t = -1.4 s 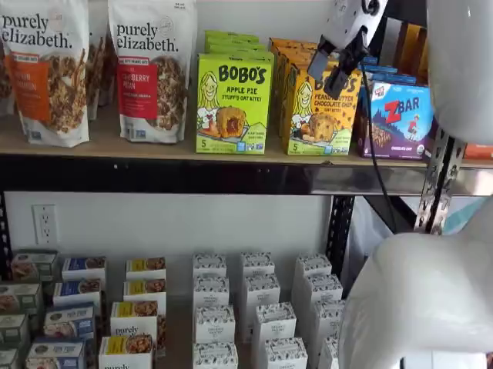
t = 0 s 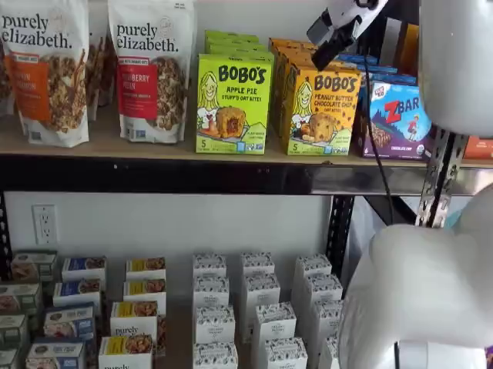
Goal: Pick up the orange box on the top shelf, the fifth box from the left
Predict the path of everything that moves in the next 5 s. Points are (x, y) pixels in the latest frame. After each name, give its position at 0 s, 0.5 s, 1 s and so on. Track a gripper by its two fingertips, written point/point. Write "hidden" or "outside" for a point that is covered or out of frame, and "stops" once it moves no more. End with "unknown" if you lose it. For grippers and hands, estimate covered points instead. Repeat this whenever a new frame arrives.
robot gripper: (311, 38)/(317, 67) (314, 41)/(322, 69) (316, 44)/(326, 71) (317, 50)/(330, 76) (321, 59)/(335, 84) (323, 65)/(336, 93) (324, 71)/(336, 100) (324, 74)/(335, 102) (324, 78)/(334, 101) (326, 82)/(334, 100) (327, 88)/(332, 99)

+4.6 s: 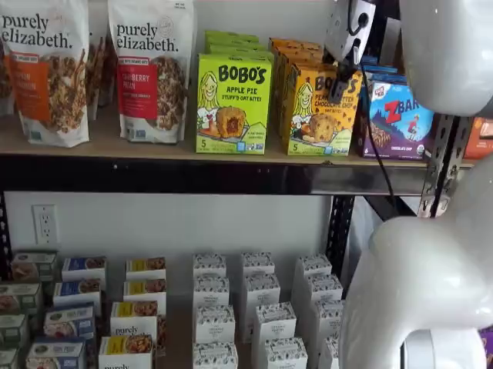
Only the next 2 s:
orange Bobo's peanut butter chocolate chip box: (321, 110) (322, 109) (321, 108) (332, 112) (340, 116)
robot gripper: (326, 83)/(334, 100) (327, 89)/(332, 99) (327, 89)/(330, 98) (338, 92)/(342, 101) (347, 94)/(350, 104)

